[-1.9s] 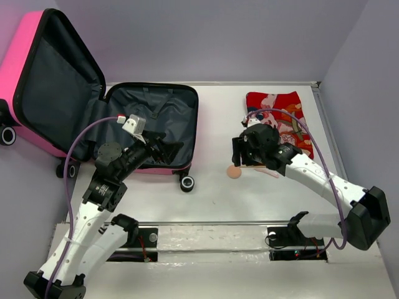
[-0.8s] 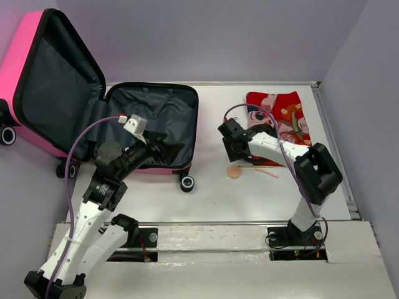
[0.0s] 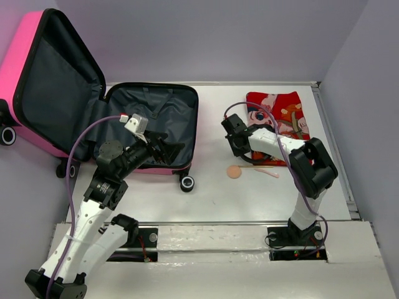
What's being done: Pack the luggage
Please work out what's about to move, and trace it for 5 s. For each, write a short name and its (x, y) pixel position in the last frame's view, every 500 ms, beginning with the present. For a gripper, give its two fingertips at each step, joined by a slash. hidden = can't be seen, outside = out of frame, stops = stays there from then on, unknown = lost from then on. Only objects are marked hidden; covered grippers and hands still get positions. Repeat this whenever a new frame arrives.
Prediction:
black headphones: (257, 143) (241, 113) (197, 116) (165, 120) (158, 121) stops
round peach makeup puff: (234, 172) (234, 172) (234, 172) (234, 172) (233, 171) (219, 160) (163, 136) (143, 156) stops
short pink cosmetic stick: (267, 173) (267, 173) hidden hidden hidden hidden (267, 173) (267, 173) (267, 173) (267, 178) (261, 182)
robot's left gripper: (167, 134)/(183, 143) (162, 132)/(179, 139) (146, 128)/(165, 132) (149, 129)/(168, 134) (152, 130)/(171, 134) (153, 129)/(172, 134) (152, 129)/(170, 133) (152, 129)/(171, 134) stops
robot's right gripper: (241, 152)/(242, 152) (217, 125)/(218, 125) (148, 121)/(162, 113) (216, 148)/(221, 147) (230, 174)/(241, 174) (229, 168)/(230, 168) (183, 140)/(194, 136) (251, 158)/(259, 159) (261, 164)/(273, 167) (254, 166)/(269, 171) (237, 177)/(251, 180)

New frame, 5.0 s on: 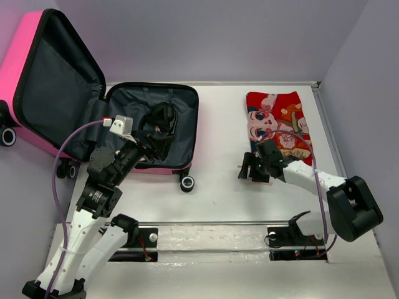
short pink cosmetic stick: (261, 183) (262, 185) (261, 184) (256, 183) (225, 164) (178, 132) hidden hidden hidden hidden hidden
long thin tan pencil: (256, 166) (256, 166) (256, 166) (256, 166) (256, 166) (256, 166) (256, 166) (255, 167) (250, 173) (238, 169) (197, 151)
robot's right gripper: (238, 177)/(251, 180) (250, 180)/(268, 186) (257, 180)/(269, 185) (252, 182)/(257, 183) (242, 183)/(243, 183) (170, 136)/(184, 134) (241, 158)/(249, 156) (240, 166)/(250, 160) (243, 166)/(246, 165) (238, 165)/(239, 165) (174, 122)/(180, 121)

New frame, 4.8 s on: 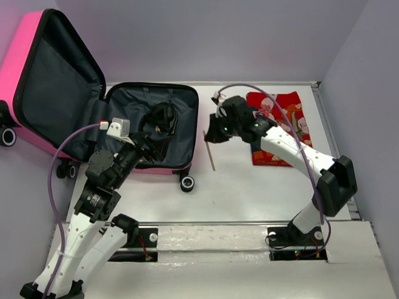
long thin tan pencil: (209, 151) (180, 151) (161, 151) hidden hidden hidden (161, 151) hidden hidden hidden (161, 151)
red cartoon-print cloth: (279, 129) (279, 129) (277, 131) (261, 146) (257, 152) (259, 152) (258, 151) (261, 151) (265, 152) (264, 151) (258, 131)
robot's left gripper: (152, 131)/(171, 135) (151, 131)/(170, 135) (153, 132)/(172, 135) (169, 135)/(184, 138) (189, 142)/(201, 143) (199, 143)/(215, 147) (207, 152)/(225, 156) (225, 144)/(244, 146) (220, 141)/(237, 140) (223, 135)/(235, 133) (237, 118)/(237, 118)
robot's right gripper: (206, 139)/(206, 139) (209, 136)/(217, 137) (251, 149)/(258, 150) (242, 163)/(242, 163) (243, 175)/(262, 179) (287, 164)/(301, 181) (290, 163)/(298, 175) (294, 164)/(294, 165) (302, 161)/(303, 162) (298, 160)/(299, 161) (288, 142)/(289, 143)

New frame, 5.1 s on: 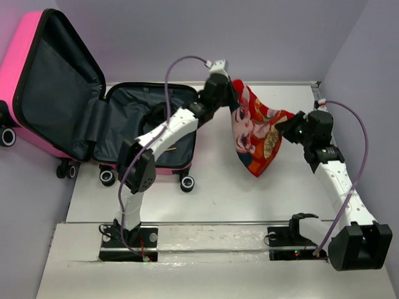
pink hard-shell suitcase: (100, 103) (100, 103) (100, 103) (100, 103) (100, 103) (100, 102) (102, 102) (124, 105) (161, 118) (187, 150) (187, 150)
red cartoon-print cloth: (257, 127) (163, 114) (151, 130) (150, 133) (150, 133) (150, 133) (150, 133) (151, 132) (177, 136) hidden hidden
robot's left gripper: (235, 94)/(236, 94) (113, 69)/(123, 62) (80, 118)/(99, 103) (55, 163)/(70, 143) (47, 155)/(58, 140) (48, 138)/(49, 138) (59, 134)/(59, 134) (103, 127)/(103, 127) (177, 154)/(177, 154) (188, 110)/(210, 114) (145, 66)/(162, 60)
robot's right gripper: (277, 124)/(278, 125) (192, 101)/(194, 101) (169, 113)/(185, 113) (192, 106)/(200, 104) (201, 143)/(214, 137) (194, 143)/(204, 141) (191, 139)/(203, 137) (193, 138)/(193, 138) (220, 134)/(221, 134) (238, 132)/(249, 135) (220, 133)/(220, 133)

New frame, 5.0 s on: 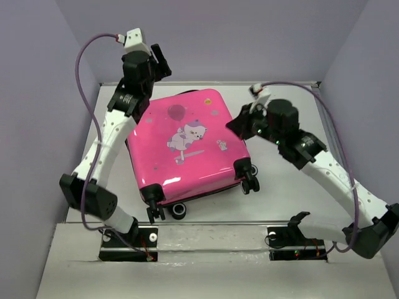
pink hard-shell suitcase: (187, 150) (187, 150) (182, 142) (182, 140) (201, 146) (208, 142) (207, 136) (205, 130) (203, 126) stops
robot's left gripper: (147, 66)/(165, 61) (116, 81)/(129, 72) (127, 111)/(139, 104) (125, 129)/(135, 122) (142, 140)/(153, 134) (138, 156)/(149, 150) (146, 165)/(157, 159) (149, 163)/(159, 158) (148, 141)/(161, 136) (150, 144)/(155, 143) (169, 171)/(174, 169)
robot's right gripper: (228, 124)/(228, 124) (221, 205)/(221, 205) (238, 154)/(238, 154) (234, 141)/(235, 141) (259, 146)/(259, 146) (244, 120)/(244, 120) (214, 83)/(226, 85) (222, 149)/(222, 149) (226, 178)/(231, 176) (221, 176)/(226, 173) (221, 174)/(223, 173)

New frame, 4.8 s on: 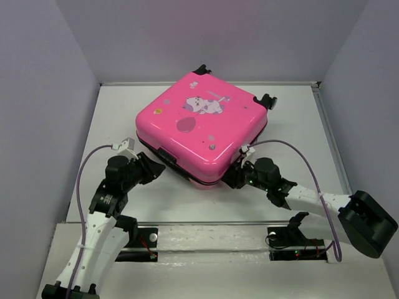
pink hard-shell suitcase: (203, 126) (205, 126) (208, 125) (209, 124) (211, 122) (212, 121) (211, 121) (207, 122) (200, 124) stops
robot's left gripper: (159, 168)/(164, 166) (184, 177)/(192, 175) (193, 174)/(201, 172) (193, 170)/(203, 169) (163, 115)/(179, 109) (135, 105)/(147, 94) (150, 120)/(160, 109) (142, 147)/(153, 135) (139, 163)/(153, 152) (141, 116)/(156, 106) (133, 101)/(145, 89)
robot's right gripper: (220, 175)/(223, 173) (222, 174)/(222, 174) (215, 190)/(215, 190) (196, 178)/(196, 178) (201, 186)/(210, 185) (260, 157)/(260, 157) (261, 137)/(261, 137) (248, 119)/(250, 120) (240, 110)/(254, 115) (254, 87)/(255, 87) (233, 169)/(240, 164)

